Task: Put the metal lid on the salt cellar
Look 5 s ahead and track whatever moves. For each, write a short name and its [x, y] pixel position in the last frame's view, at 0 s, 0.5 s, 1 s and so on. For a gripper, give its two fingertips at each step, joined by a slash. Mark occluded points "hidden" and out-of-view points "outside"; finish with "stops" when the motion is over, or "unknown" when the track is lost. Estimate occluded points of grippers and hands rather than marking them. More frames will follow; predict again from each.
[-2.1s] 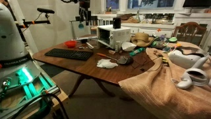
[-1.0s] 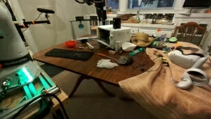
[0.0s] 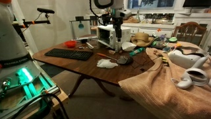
gripper: [119, 42]/[117, 37] [121, 46]/[120, 45] [122, 49]/[122, 49] [122, 50]/[122, 50] [122, 54]/[122, 54] [122, 56]/[122, 56] [122, 58]/[122, 55] [124, 58]/[122, 52] [124, 59]/[122, 53] [124, 60]/[122, 55] [124, 59]/[123, 55]

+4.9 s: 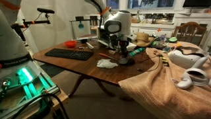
small metal lid: [124, 60] [124, 60] [125, 59] [124, 56] [120, 51] [116, 45] [115, 40] [117, 39] [118, 41] stops
gripper: [124, 59]/[123, 55] [124, 59]/[122, 56] [125, 60]/[123, 57] [125, 58]/[123, 56] [122, 53]/[120, 51] [117, 45]/[115, 43] [116, 40]/[114, 38] [119, 40]/[118, 38] stops

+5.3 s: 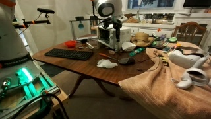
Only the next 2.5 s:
gripper: [119, 42]/[119, 39] [119, 42]/[119, 40] [119, 43]/[119, 40] [119, 43]/[119, 38] [122, 42]/[122, 37] [124, 38]/[121, 33]

